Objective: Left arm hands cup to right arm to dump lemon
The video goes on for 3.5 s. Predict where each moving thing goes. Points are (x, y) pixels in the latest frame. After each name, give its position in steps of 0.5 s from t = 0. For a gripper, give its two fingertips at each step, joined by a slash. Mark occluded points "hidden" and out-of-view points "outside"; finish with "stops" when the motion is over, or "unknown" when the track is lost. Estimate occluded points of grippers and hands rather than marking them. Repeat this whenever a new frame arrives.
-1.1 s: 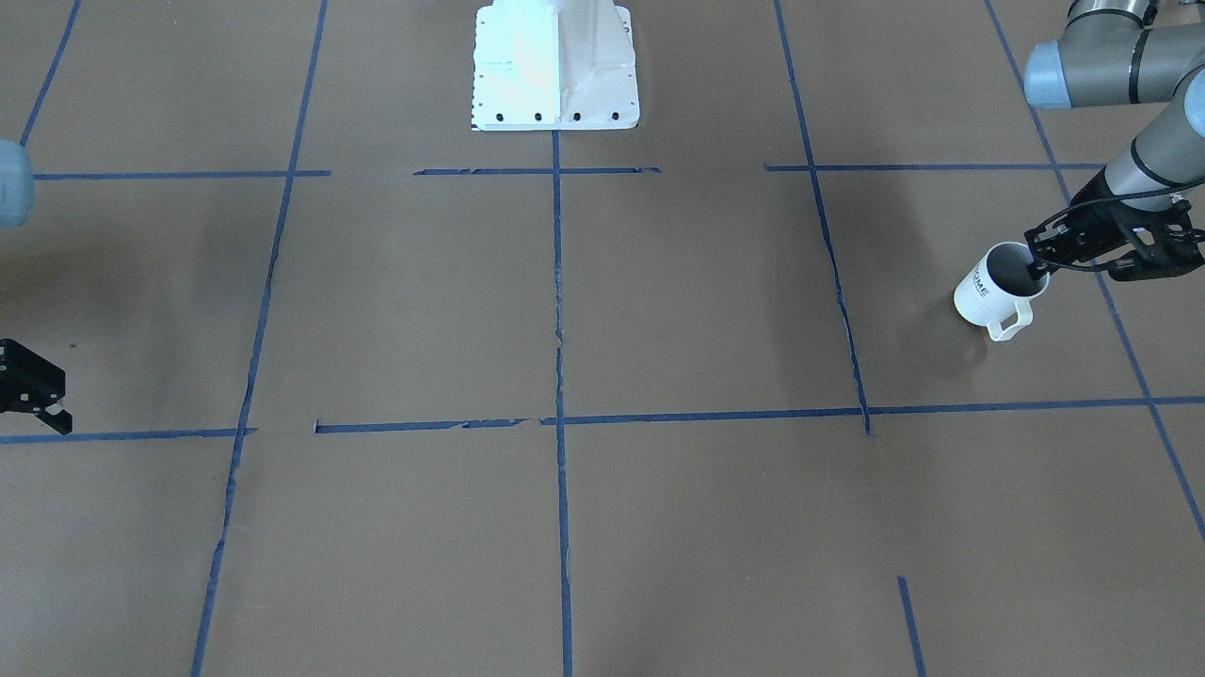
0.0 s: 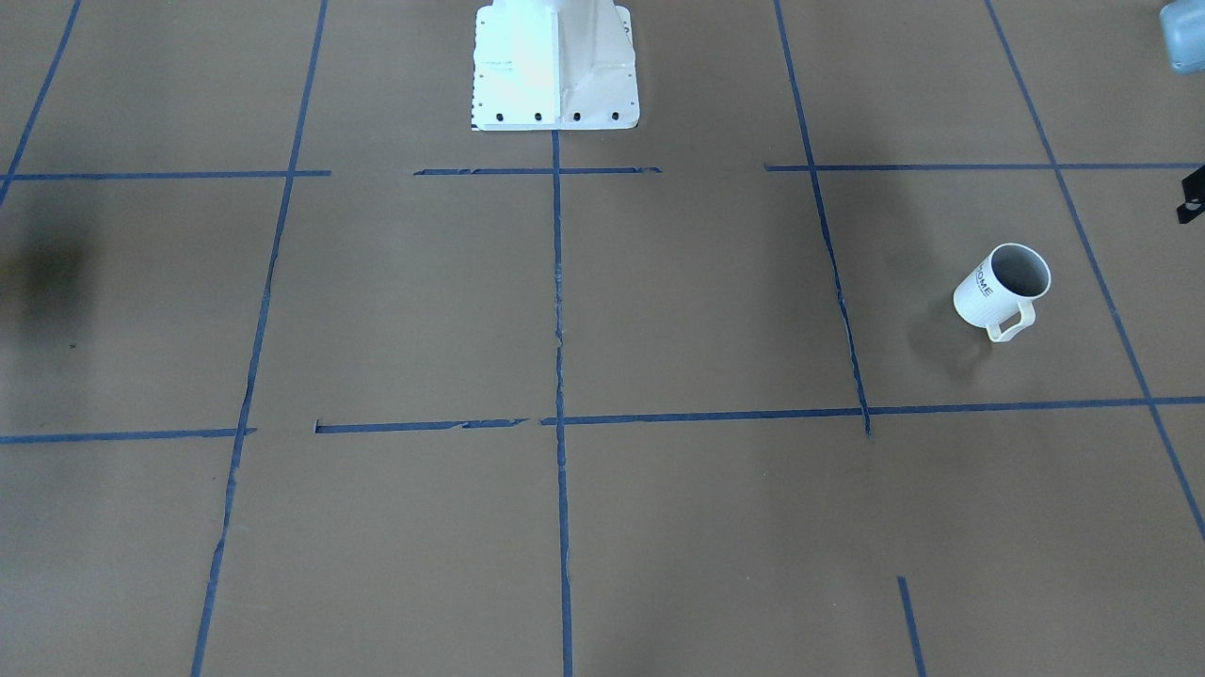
robot's left gripper: outside/(1177, 220) outside outside stops

